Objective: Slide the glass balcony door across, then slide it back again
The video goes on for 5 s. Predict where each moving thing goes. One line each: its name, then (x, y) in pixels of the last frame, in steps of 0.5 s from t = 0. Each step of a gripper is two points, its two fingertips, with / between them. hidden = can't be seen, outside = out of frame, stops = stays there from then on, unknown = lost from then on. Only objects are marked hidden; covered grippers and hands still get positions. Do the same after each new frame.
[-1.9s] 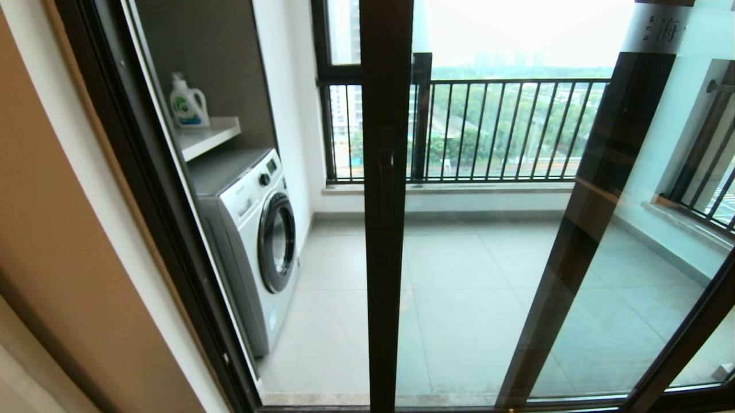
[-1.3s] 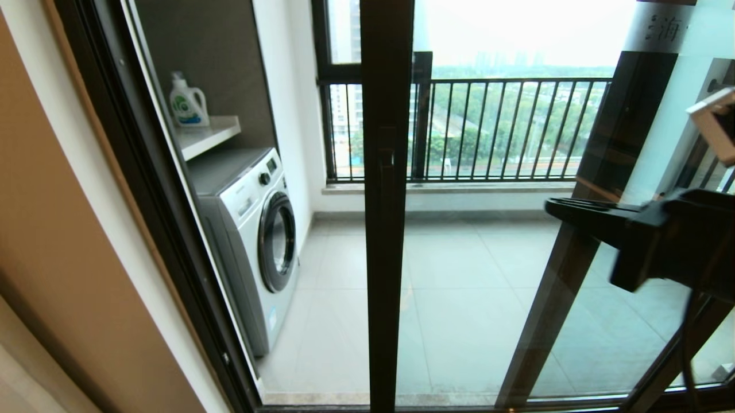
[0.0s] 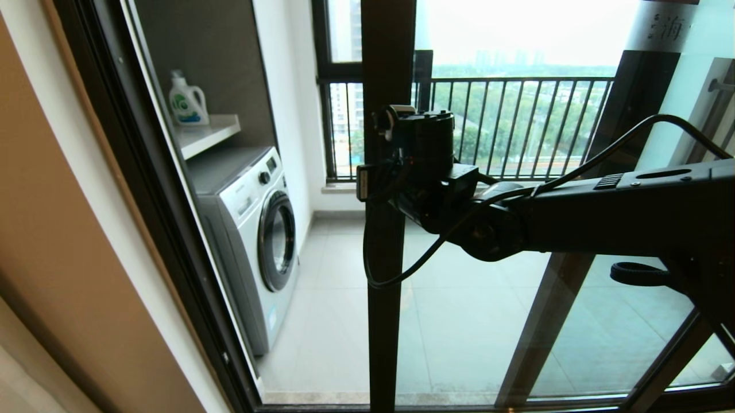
dark-framed sliding glass door: (544, 204) (548, 205) (552, 205) (558, 206) (568, 208) (579, 209) (589, 212) (599, 215) (610, 218) stops
black robot gripper: (381, 186)/(386, 181) (386, 186)/(391, 181) (391, 186)/(395, 181) (403, 186)/(408, 181) (430, 185)/(435, 180) (458, 184)/(463, 179) (484, 182)/(488, 178) (508, 180)/(512, 175) (532, 177)/(537, 172) (519, 167)/(524, 163) (512, 171)/(517, 166)

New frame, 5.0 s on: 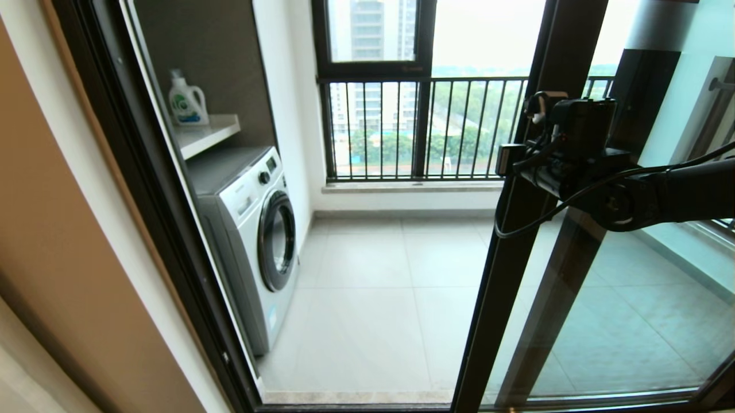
dark-framed sliding glass door: (614, 219) (616, 219) (620, 220) (631, 224) (641, 228) (647, 231) (648, 232) (649, 232) (652, 233) stops
black robot gripper: (512, 171)/(517, 166) (517, 172)/(521, 167) (527, 172)/(531, 168) (552, 171)/(557, 167) (572, 170)/(577, 165) (572, 170)/(577, 165) (579, 169)/(584, 165) (593, 169)/(598, 165) (601, 172)/(606, 167) (611, 173)/(616, 168) (614, 184)/(619, 179)

